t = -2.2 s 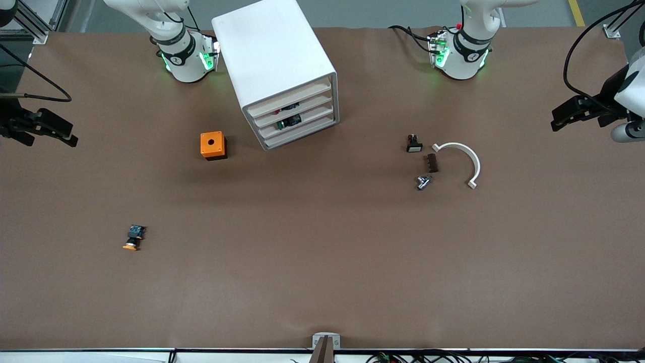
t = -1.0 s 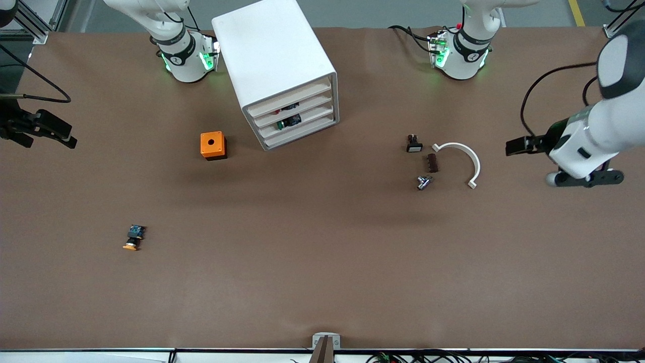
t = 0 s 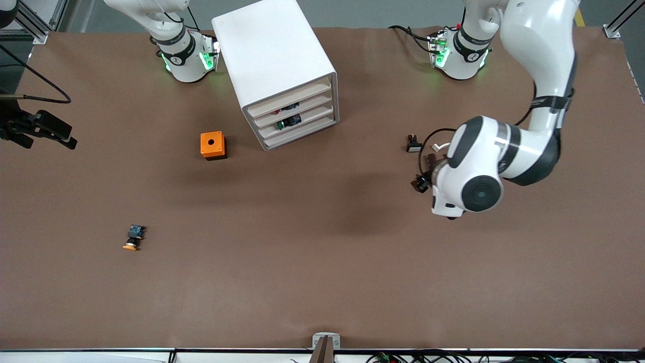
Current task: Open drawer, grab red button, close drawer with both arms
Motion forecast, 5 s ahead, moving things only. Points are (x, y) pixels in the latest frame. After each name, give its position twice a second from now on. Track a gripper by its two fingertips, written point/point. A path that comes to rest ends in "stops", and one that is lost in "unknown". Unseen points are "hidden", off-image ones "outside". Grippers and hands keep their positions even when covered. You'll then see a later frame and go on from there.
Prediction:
white drawer: (282, 83) (282, 83) (282, 83) (282, 83) (282, 83) (282, 83) (294, 109) (302, 129) stops
red push button: (287, 107) (287, 107) (287, 107) (287, 107) (287, 107) (287, 107) (299, 131) (307, 151) stops
robot's left gripper: (418, 176)/(443, 158) (372, 159)/(385, 134) (346, 147)/(349, 123) (322, 126)/(320, 110) (313, 115)/(311, 102) (309, 105)/(308, 102) (318, 129)/(318, 126) (331, 156)/(330, 150) (340, 170)/(339, 147) (376, 197)/(379, 167) (420, 212)/(434, 182)
robot's right gripper: (33, 145)/(74, 146) (34, 146)/(74, 146) (40, 147)/(80, 148) (43, 149)/(82, 150) (44, 149)/(83, 150) (44, 149)/(83, 150) (55, 148)/(92, 152) (123, 147)/(155, 158) (184, 144)/(211, 162) (246, 138)/(267, 159) (291, 139)/(308, 160)

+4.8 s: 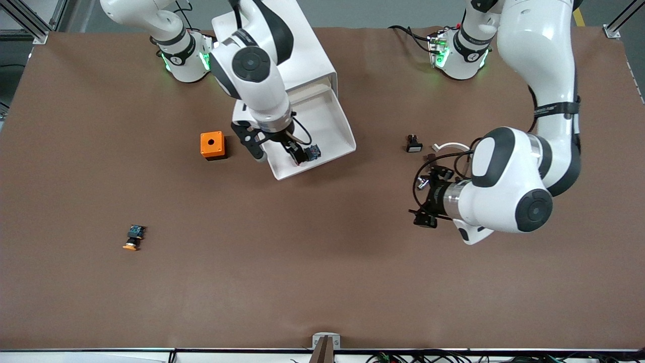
white drawer: (302, 131) (302, 131) (302, 131) (302, 131) (302, 131) (302, 131) (299, 124) (294, 111) (289, 99) (284, 87) (282, 83)
red push button: (307, 154) (307, 154) (307, 155) (292, 165) (248, 188) (192, 212) (162, 226) (157, 232) (159, 236) (161, 240) (161, 242)
robot's left gripper: (410, 210)/(420, 179) (423, 209)/(444, 184) (425, 207)/(454, 192) (417, 206)/(449, 197) (373, 200)/(404, 195) (329, 188)/(357, 178) (318, 169)/(344, 160) (307, 135)/(332, 126) (299, 119)/(323, 109) (314, 145)/(338, 131) (375, 193)/(399, 173)
robot's right gripper: (279, 138)/(297, 160) (301, 139)/(317, 159) (305, 146)/(313, 157) (298, 155)/(306, 164) (247, 182)/(258, 189) (182, 208)/(194, 213) (155, 221)/(167, 223) (149, 227)/(160, 228) (151, 237)/(162, 238) (155, 237)/(166, 239) (137, 244)/(163, 247)

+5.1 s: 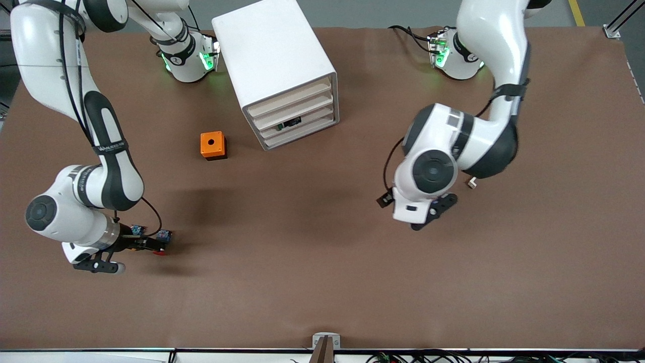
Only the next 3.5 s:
robot's left gripper: (387, 198)/(412, 179) (444, 207)/(476, 192) (505, 178)/(543, 168) (527, 144)/(565, 135) (537, 125)/(576, 117) (537, 123)/(576, 117) (543, 118)/(585, 112) (540, 114)/(582, 110)
robot's right gripper: (131, 246)/(158, 248) (108, 231)/(138, 232) (79, 206)/(114, 204) (54, 167)/(93, 167) (47, 139)/(87, 140) (51, 136)/(90, 137) (45, 138)/(86, 140) (37, 140)/(79, 142)

